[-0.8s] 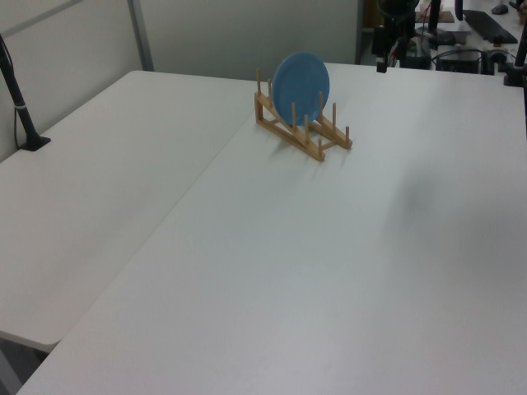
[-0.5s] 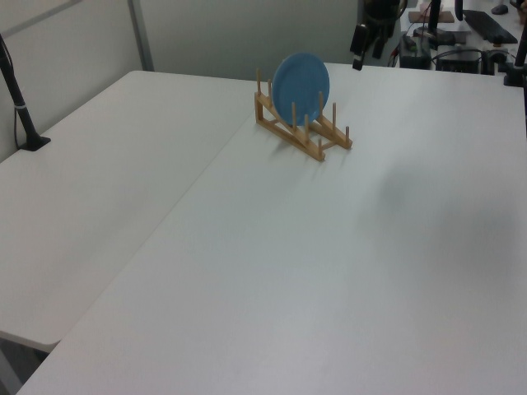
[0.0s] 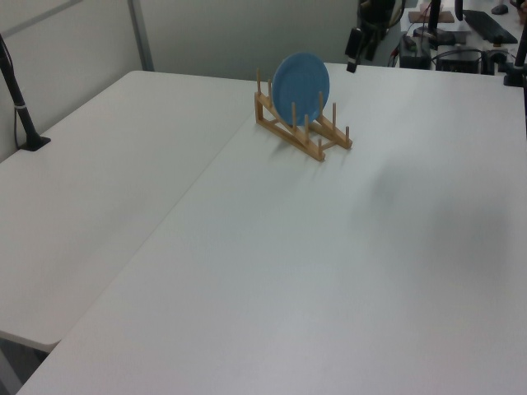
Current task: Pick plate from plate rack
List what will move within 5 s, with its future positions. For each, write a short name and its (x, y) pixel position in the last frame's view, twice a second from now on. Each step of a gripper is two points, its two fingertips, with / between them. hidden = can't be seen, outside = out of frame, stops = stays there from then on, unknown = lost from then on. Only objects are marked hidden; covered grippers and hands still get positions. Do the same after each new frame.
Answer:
blue plate: (301, 90) (301, 90) (301, 90) (301, 90) (301, 90) (301, 89) (300, 84) (296, 64) (285, 42) (271, 89) (314, 171)
gripper: (368, 60)/(351, 71) (324, 38)/(315, 55) (316, 36)/(311, 57) (316, 45)/(315, 64) (313, 47)/(312, 61) (311, 54)/(311, 59) (311, 52)/(311, 54) (311, 33)/(311, 35) (310, 10)/(309, 11) (292, 70)/(291, 71) (333, 148)/(332, 149)

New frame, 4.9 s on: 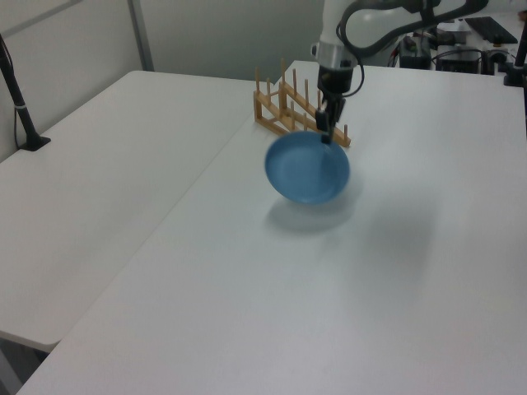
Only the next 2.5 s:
blue plate: (307, 168) (363, 191) (376, 197) stops
gripper: (327, 142)/(326, 143) (373, 164)/(372, 164) (389, 167)/(386, 175) (379, 123)/(371, 139) (399, 72)/(380, 90) (410, 62)/(390, 79)

